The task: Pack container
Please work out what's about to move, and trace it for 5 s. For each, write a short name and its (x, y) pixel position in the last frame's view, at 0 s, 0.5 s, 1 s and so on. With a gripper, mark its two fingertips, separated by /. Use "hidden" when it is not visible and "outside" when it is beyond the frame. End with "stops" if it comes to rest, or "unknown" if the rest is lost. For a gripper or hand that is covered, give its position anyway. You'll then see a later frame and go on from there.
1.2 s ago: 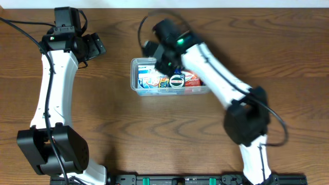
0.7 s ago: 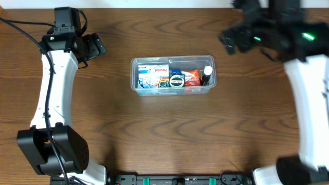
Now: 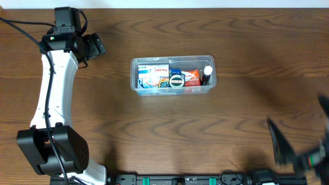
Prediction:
robot's left gripper: (72, 57)/(97, 46) (72, 57)/(97, 46) (72, 57)/(97, 46) (72, 57)/(97, 46) (72, 57)/(97, 46) (72, 57)/(97, 46) (72, 57)/(97, 46) (75, 56)/(100, 45) (52, 56)/(87, 49) (47, 123)/(86, 118) (59, 138)/(96, 135)
robot's right gripper: (268, 111)/(315, 90) (275, 170)/(320, 157) outside/(327, 179) (241, 124)/(274, 110) (229, 106)/(256, 99) (227, 108)/(252, 102) stops

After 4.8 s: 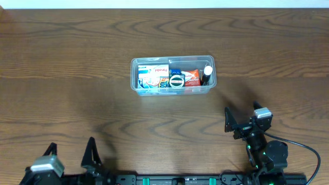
robot's left gripper: (55, 140)/(92, 135) (62, 153)/(99, 153) (51, 133)/(86, 125) (71, 101)/(102, 99) (85, 103)/(113, 102) (87, 104)/(114, 104) (88, 104)/(116, 104) (91, 103)/(119, 104) (91, 103)/(119, 104) (91, 103)/(119, 104) (101, 102)/(128, 107)

